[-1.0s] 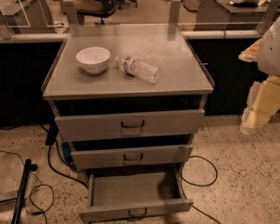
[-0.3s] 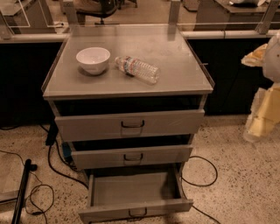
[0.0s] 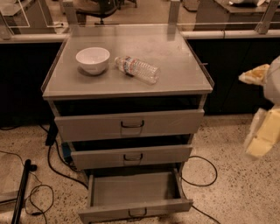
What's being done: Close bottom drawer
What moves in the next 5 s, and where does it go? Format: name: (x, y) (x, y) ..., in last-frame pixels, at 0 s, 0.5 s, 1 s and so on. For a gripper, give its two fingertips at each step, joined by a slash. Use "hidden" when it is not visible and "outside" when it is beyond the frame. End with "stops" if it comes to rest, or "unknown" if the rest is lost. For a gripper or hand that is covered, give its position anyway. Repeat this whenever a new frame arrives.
robot gripper with yellow fingers: (239, 78)/(250, 157) (219, 112)/(224, 185) (196, 151)/(193, 196) (185, 178)/(185, 191) (187, 182)/(187, 188) (185, 184)/(185, 190) (180, 191)/(180, 196) (175, 197)/(176, 203) (173, 203)/(173, 208) (171, 207)/(172, 212) (171, 207)/(172, 211)

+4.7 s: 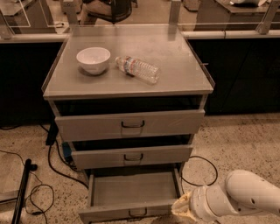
grey drawer with black handle: (136, 195) (136, 195) (136, 195) (136, 195) (136, 195) (136, 195) (136, 195) (136, 195) (136, 195) (135, 192) (134, 184)
robot gripper with yellow fingers: (171, 207)/(172, 212) (171, 207)/(172, 211) (171, 205)/(171, 210) (170, 204)/(170, 208) (168, 204)/(169, 207) (166, 205)/(167, 209) (162, 209)/(163, 212) (160, 211)/(161, 215) (160, 211)/(161, 215) (159, 208)/(160, 211) (156, 197)/(157, 200)

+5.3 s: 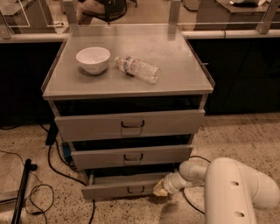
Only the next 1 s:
robot gripper with yellow fingers: (154, 189)/(154, 193) (153, 180)/(153, 186) (154, 178)/(151, 192)

